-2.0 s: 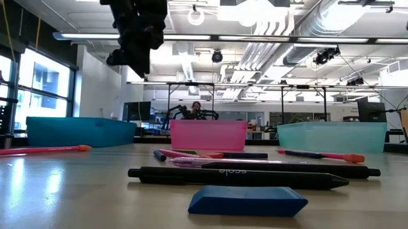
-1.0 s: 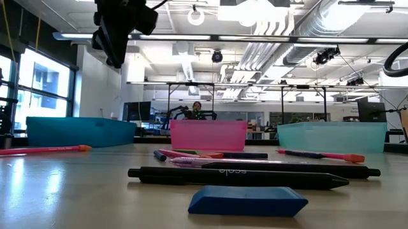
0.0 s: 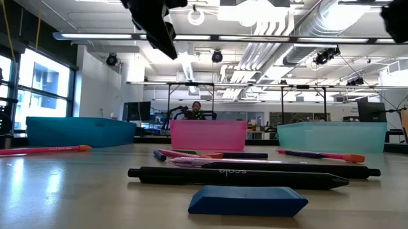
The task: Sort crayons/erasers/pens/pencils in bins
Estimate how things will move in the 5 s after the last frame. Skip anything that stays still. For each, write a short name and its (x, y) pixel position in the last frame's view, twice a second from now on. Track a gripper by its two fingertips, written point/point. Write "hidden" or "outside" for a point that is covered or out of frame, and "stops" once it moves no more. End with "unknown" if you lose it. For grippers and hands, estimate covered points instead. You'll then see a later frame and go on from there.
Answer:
dark blue crayon: (159, 155) (159, 155) (160, 155) (161, 155) (160, 155) (156, 156) (149, 156) (169, 128) (190, 99) (211, 71) hidden
robot's left gripper: (176, 58)/(171, 50) (182, 84)/(174, 79) (174, 116)/(161, 116) (172, 129)/(155, 130) (166, 143)/(147, 145) (161, 160)/(143, 164) (150, 163)/(147, 164) (135, 155)/(134, 155) (171, 99)/(170, 99) (213, 71)/(213, 71) (206, 111)/(206, 111)
robot's right gripper: outside (372, 74)/(383, 83) (362, 77)/(371, 84) (363, 78)/(371, 85) (363, 78)/(372, 85) (364, 79)/(373, 86) (364, 79)/(373, 86) (364, 79)/(373, 86) (363, 79)/(372, 86) (350, 78)/(359, 84) (335, 74)/(346, 82)

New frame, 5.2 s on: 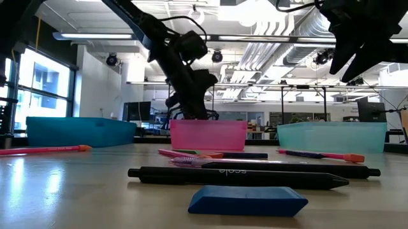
pink pencil with orange eraser cap: (324, 155) (324, 155) (324, 155) (324, 155) (324, 155) (324, 155) (324, 155) (324, 155) (319, 155) (317, 155) (306, 110)
dark blue crayon: (305, 154) (305, 154) (305, 154) (305, 154) (305, 154) (305, 154) (305, 154) (305, 154) (298, 154) (267, 157) (266, 157)
robot's left gripper: (205, 120)/(205, 119) (203, 128)/(203, 128) (201, 129)/(205, 128) (195, 100)/(198, 99) (185, 52)/(187, 48) (169, 52)/(171, 47) (170, 58)/(173, 53) stops
robot's right gripper: (332, 76)/(342, 82) (298, 56)/(306, 66) (292, 60)/(300, 70) (313, 100)/(324, 107) (332, 118)/(344, 125) (335, 120)/(344, 126) (339, 135)/(347, 138) (348, 160)/(355, 161) (359, 168)/(362, 168) (360, 164)/(361, 164) (329, 116)/(330, 116)

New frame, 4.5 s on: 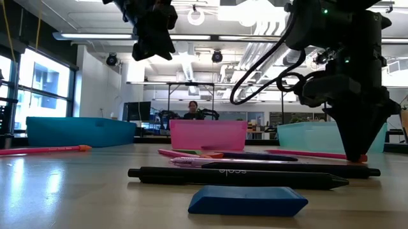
pink pencil with orange eraser cap: (317, 155) (306, 110) (308, 78) (320, 79) (326, 101) (328, 116) hidden hidden hidden hidden hidden
robot's left gripper: (171, 58)/(173, 53) (169, 59)/(172, 54) (169, 59)/(171, 54) (170, 59)/(171, 54) (170, 59)/(171, 54) (170, 59)/(172, 54) (167, 60)/(171, 55) (150, 71)/(155, 67) (150, 70)/(155, 64) (151, 70)/(155, 61) (181, 78)/(181, 72)
robot's right gripper: (360, 164)/(361, 164) (329, 116)/(330, 116) (317, 81)/(318, 82) (336, 87)/(338, 87) (344, 108)/(346, 108) (350, 123)/(351, 123) (346, 134)/(347, 134) (349, 139)/(349, 139) (346, 138)/(350, 135) (338, 118)/(345, 117) (333, 107)/(340, 107)

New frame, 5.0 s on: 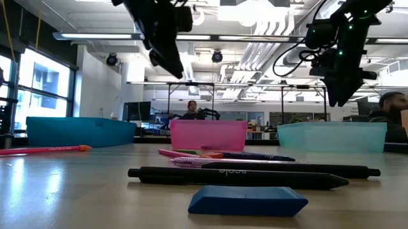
green eraser: (187, 152) (187, 152) (187, 152) (187, 152) (187, 152) (187, 152) (187, 152) (187, 146) (215, 114) (242, 81) (261, 58)
robot's left gripper: (181, 78)/(181, 72) (188, 106)/(187, 103) (189, 136)/(186, 137) (190, 145)/(185, 147) (190, 150)/(186, 153) (187, 158)/(184, 160) (187, 157)/(186, 158) (191, 145)/(190, 146) (222, 109)/(222, 109) (257, 64)/(259, 63) (263, 55)/(264, 54)
robot's right gripper: (333, 107)/(340, 107) (329, 106)/(337, 106) (329, 106)/(337, 106) (329, 106)/(336, 106) (327, 106)/(335, 106) (327, 106)/(335, 106) (327, 106)/(334, 106) (306, 83)/(312, 88) (287, 57)/(292, 67) (284, 48)/(291, 59) (276, 47)/(283, 58)

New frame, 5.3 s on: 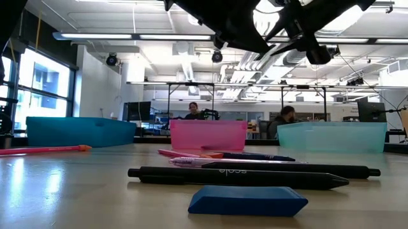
green eraser: (265, 52) (265, 52) (264, 53) (290, 65) (332, 69) (385, 61) hidden hidden hidden hidden hidden
robot's left gripper: (265, 51)/(267, 50) (264, 50)/(266, 49) (264, 50)/(267, 50) (255, 56)/(261, 55) (228, 62)/(232, 62) (193, 81)/(194, 81) (190, 83)/(191, 84) (190, 84)/(191, 84) (180, 77)/(181, 78) (162, 54)/(164, 53) (146, 73)/(149, 71)
robot's right gripper: (263, 44)/(270, 55) (264, 49)/(268, 55) (266, 52)/(266, 53) (288, 72)/(288, 73) (334, 66)/(334, 67) (389, 57)/(390, 58) outside outside outside outside outside

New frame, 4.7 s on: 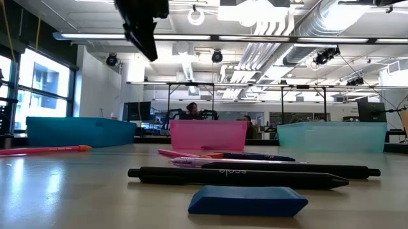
dark blue crayon: (265, 157) (265, 157) (265, 157) (265, 157) (265, 157) (265, 157) (265, 157) (265, 157) (265, 157) (272, 151) (280, 142)
robot's left gripper: (154, 61)/(156, 59) (142, 78)/(145, 77) (131, 84)/(131, 81) (124, 87)/(123, 86) (120, 89)/(120, 88) stops
robot's right gripper: outside outside (343, 42)/(350, 57) (260, 14)/(265, 28) (272, 69)/(279, 74) (270, 111)/(279, 113) (263, 130)/(273, 132) (269, 152)/(280, 152) (280, 165)/(292, 164) (290, 164)/(290, 164) (291, 145)/(292, 145)

